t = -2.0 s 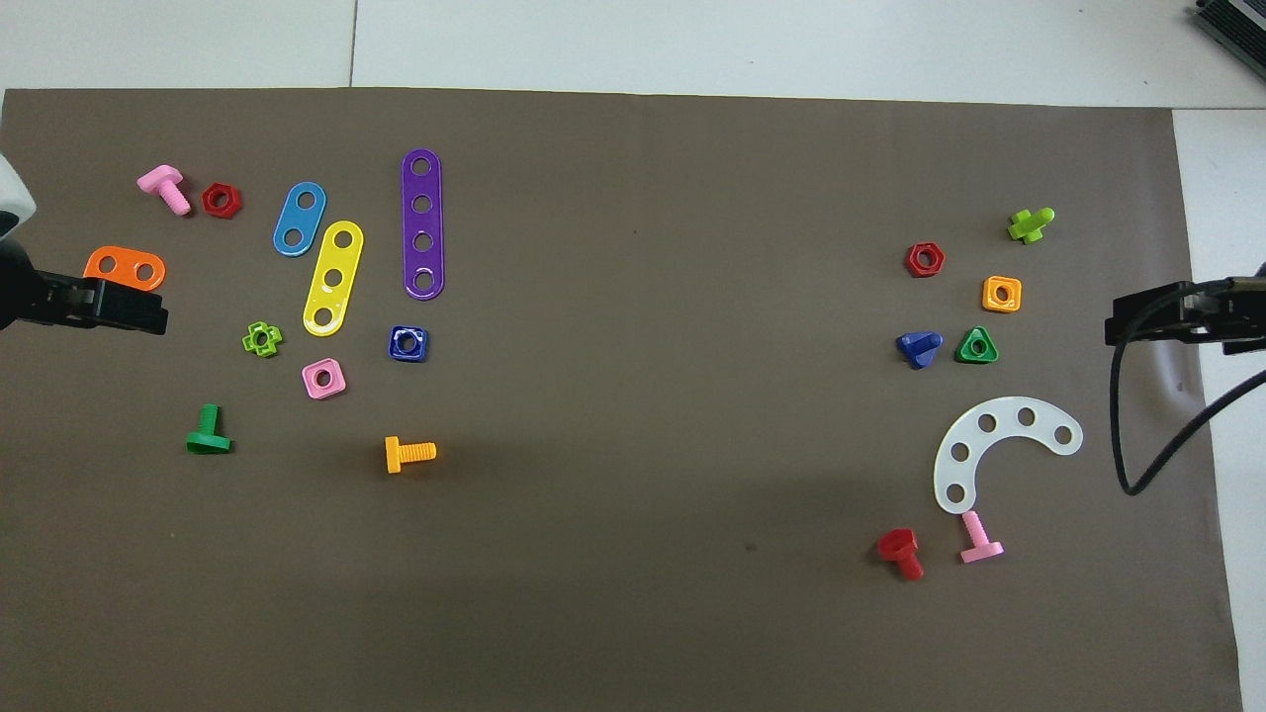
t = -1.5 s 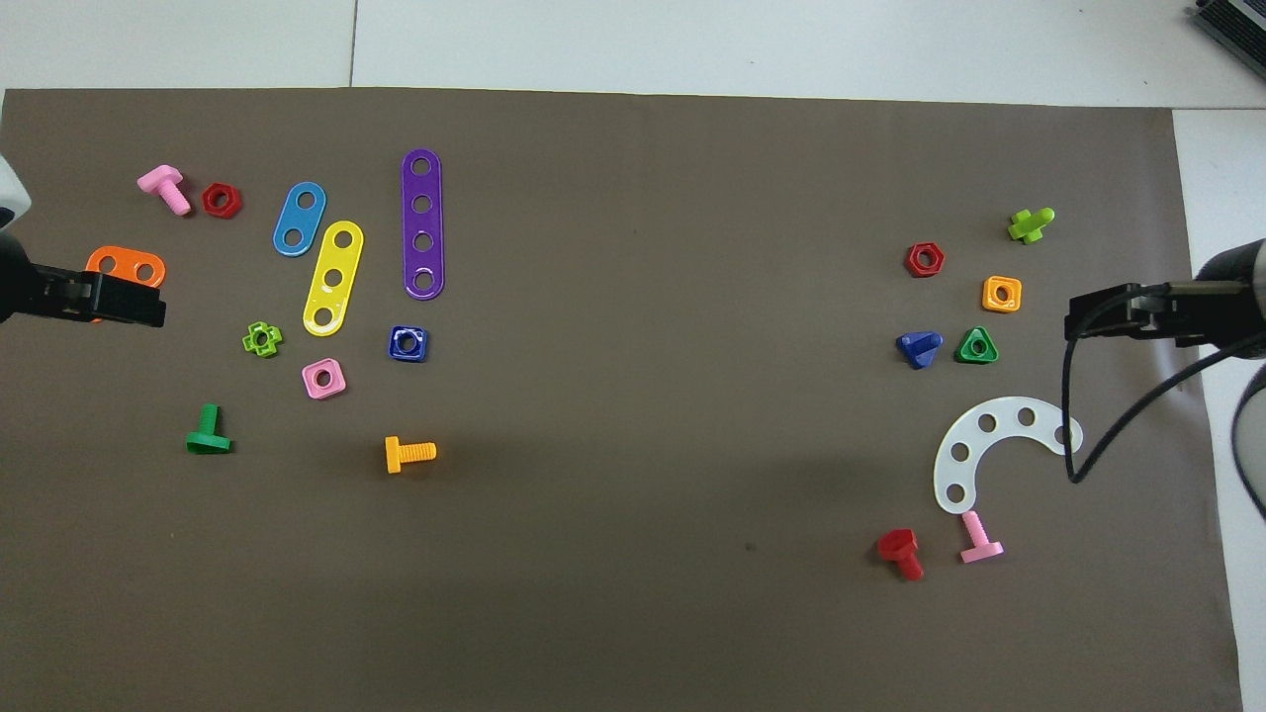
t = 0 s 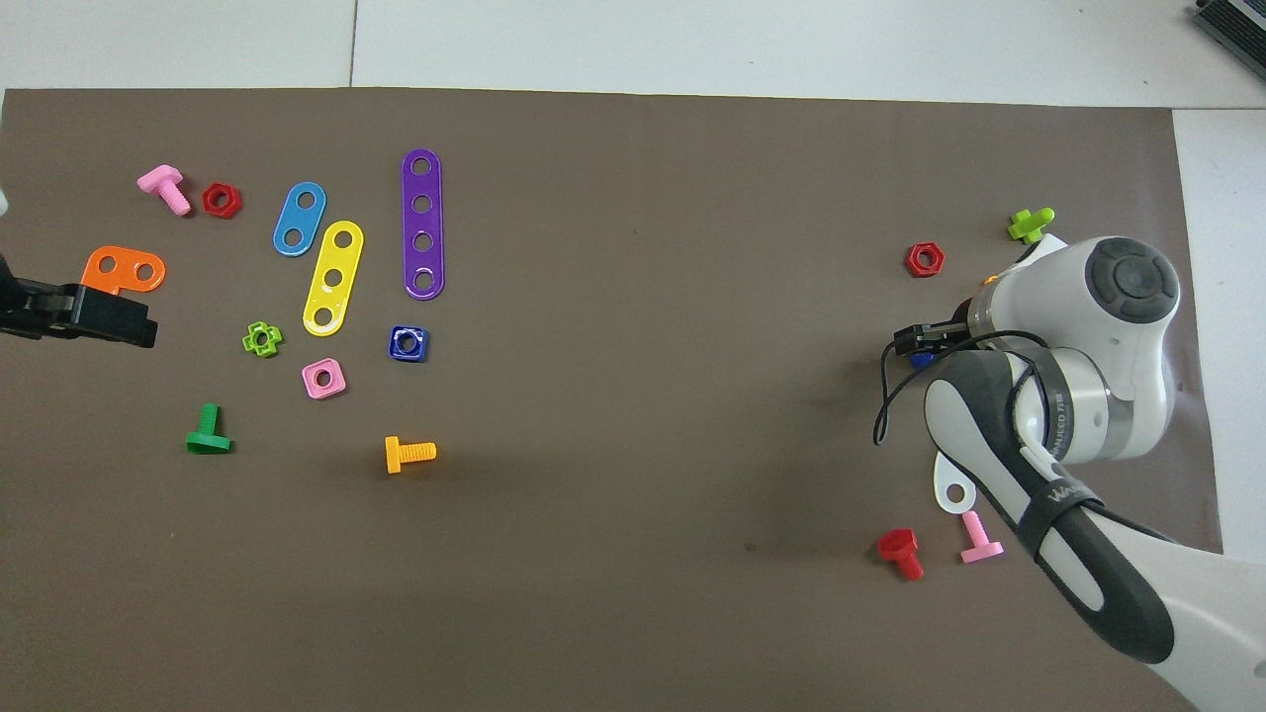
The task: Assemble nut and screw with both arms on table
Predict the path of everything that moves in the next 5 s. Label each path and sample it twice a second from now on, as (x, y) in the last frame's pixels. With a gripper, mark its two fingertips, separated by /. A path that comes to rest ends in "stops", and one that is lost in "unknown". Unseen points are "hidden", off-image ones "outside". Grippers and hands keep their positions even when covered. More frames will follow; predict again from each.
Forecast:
blue triangular-head screw: (920, 348) (920, 348) (920, 348) (878, 341) (758, 320) hidden hidden hidden (617, 358) stops
robot's left gripper: (138, 332)/(32, 326) (138, 332)/(31, 326) (138, 332)/(31, 326) (138, 332)/(31, 326) (138, 332)/(31, 326) (138, 332)/(31, 326) (138, 332)/(31, 326) (152, 333)/(45, 324) (212, 332)/(109, 316) (314, 299)/(225, 288) (363, 299)/(287, 295)
robot's right gripper: (962, 340)/(907, 344) (944, 342)/(919, 344) (939, 342)/(924, 343) (926, 295)/(910, 295) (729, 323)/(712, 321) (648, 354)/(633, 352) (628, 357)/(613, 355) (656, 357)/(591, 346) (829, 287)/(747, 265) (1056, 313)/(959, 296) (1212, 356)/(1108, 347)

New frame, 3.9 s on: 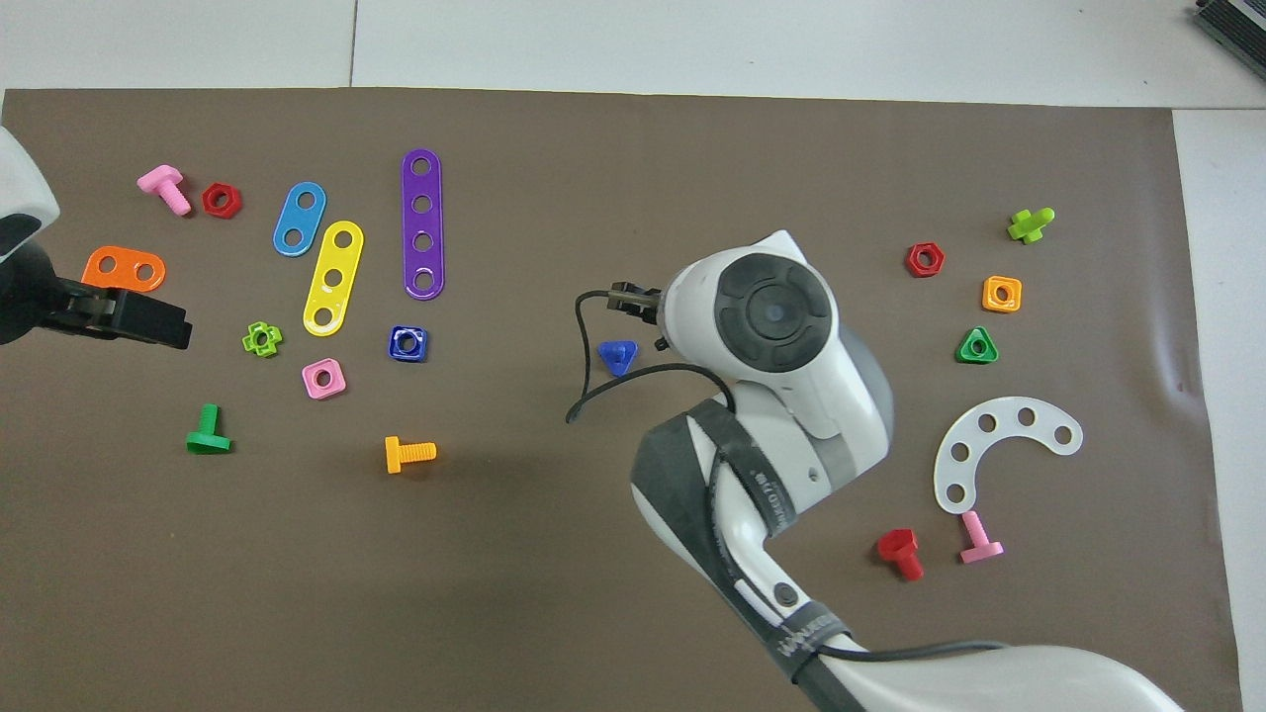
robot's left gripper: (190, 331)/(85, 317) (288, 310)/(194, 297) (354, 299)/(275, 294) (411, 293)/(343, 292) (420, 316)/(359, 315) (422, 331)/(366, 330) (442, 338)/(388, 336) (432, 336)/(382, 335) (428, 338)/(383, 336) stops
robot's right gripper: (768, 303)/(689, 281) (1005, 306)/(911, 287) (1180, 347)/(1077, 336) (1253, 351)/(1142, 343) (1252, 348)/(1139, 342) (1262, 340)/(1143, 338) stops

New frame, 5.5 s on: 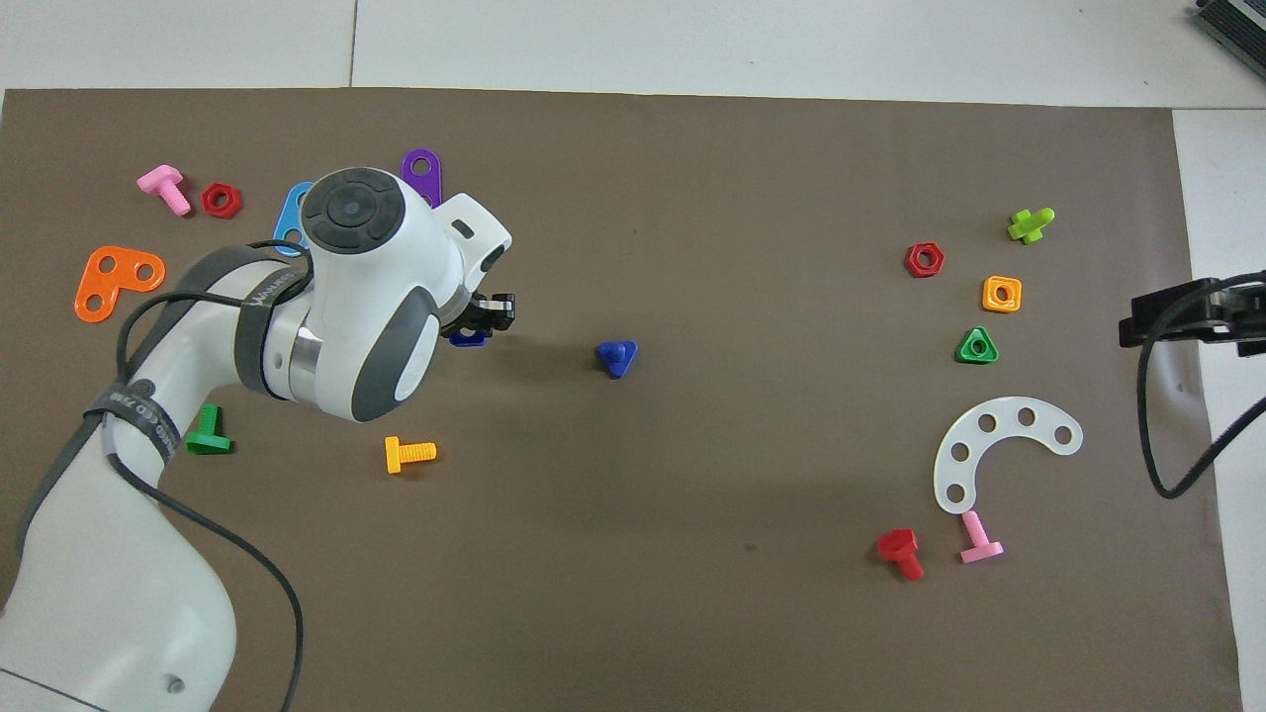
blue square nut: (469, 330) (545, 334) (605, 323) hidden hidden hidden hidden hidden hidden hidden hidden
robot's left gripper: (483, 323)/(447, 324) (585, 322)/(549, 328) (619, 316)/(582, 321) (635, 332)/(599, 338) (633, 336)/(597, 341) (634, 338)/(599, 344) (635, 340)/(599, 345) (636, 340)/(601, 346) (635, 343)/(600, 348) (641, 339)/(595, 346) (631, 332)/(579, 341)

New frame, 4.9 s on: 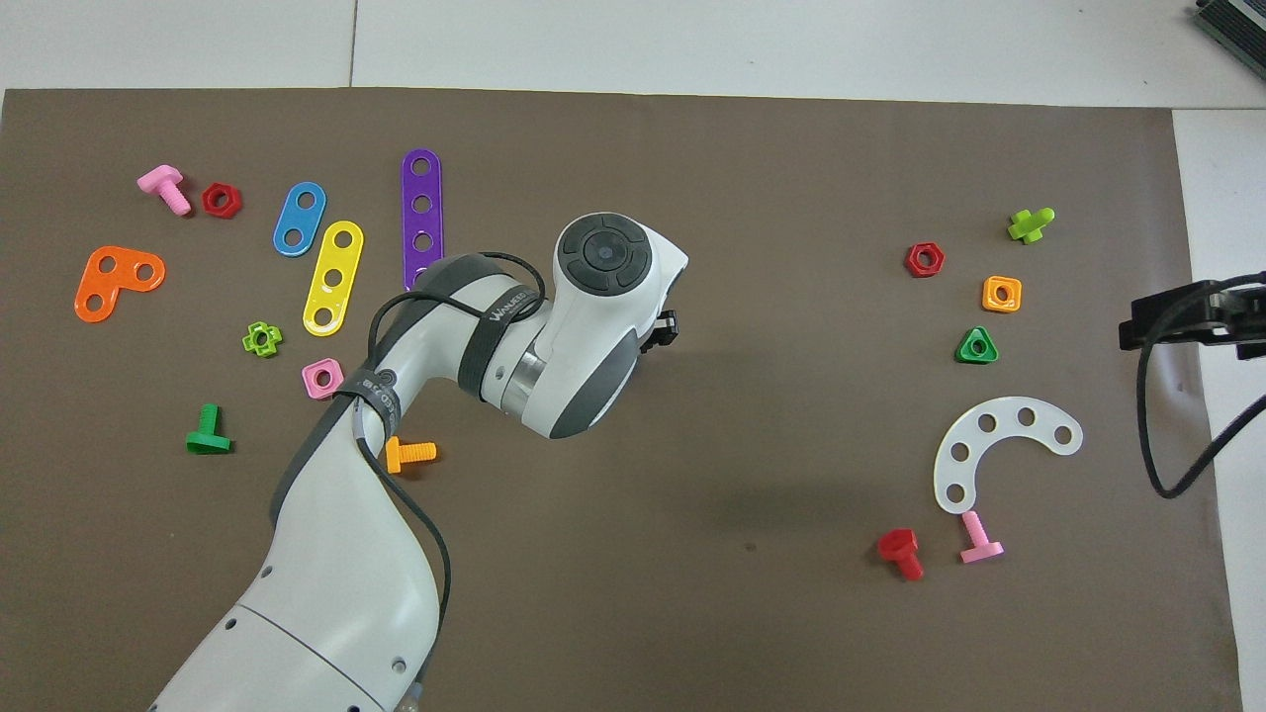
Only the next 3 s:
robot's left gripper: (638, 339)/(586, 347) (533, 274)/(475, 282) (331, 266)/(264, 266) (192, 307)/(122, 300) (148, 322)/(70, 314) (144, 323)/(36, 318) (148, 323)/(38, 322)

